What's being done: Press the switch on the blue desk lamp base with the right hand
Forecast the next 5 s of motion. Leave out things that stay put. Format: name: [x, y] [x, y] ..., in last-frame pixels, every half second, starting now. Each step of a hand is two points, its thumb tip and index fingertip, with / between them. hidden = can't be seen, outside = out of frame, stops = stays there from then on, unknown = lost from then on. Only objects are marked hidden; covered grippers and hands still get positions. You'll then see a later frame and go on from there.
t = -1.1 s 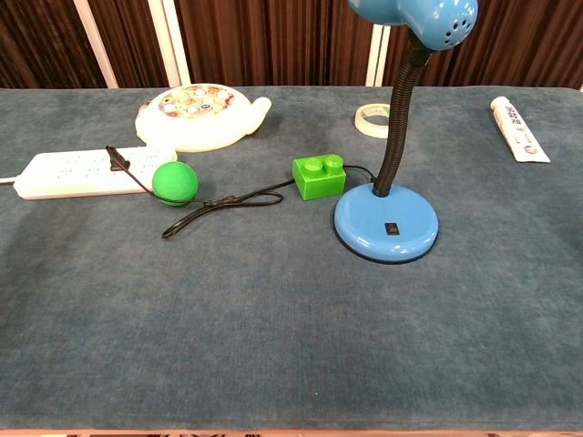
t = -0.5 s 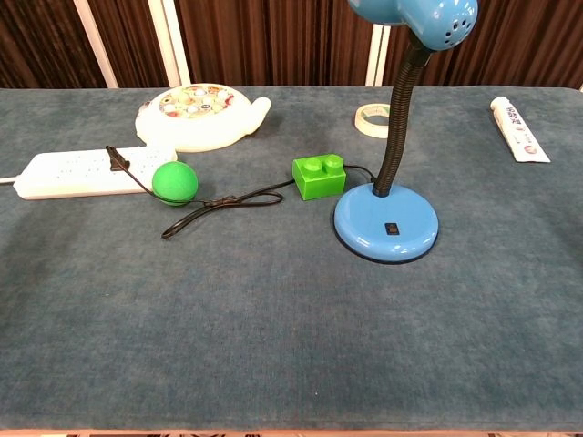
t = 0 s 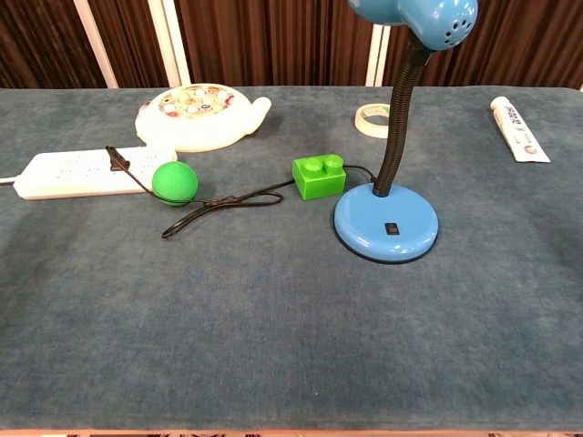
right robot hand: outside outside [530, 250]/[456, 169] [471, 274]/[404, 199] [460, 290]/[393, 215] [455, 298]/[387, 225] [458, 299]/[389, 226] [463, 308]/[389, 229] [473, 303]/[402, 221] [516, 261]/[448, 179] outside

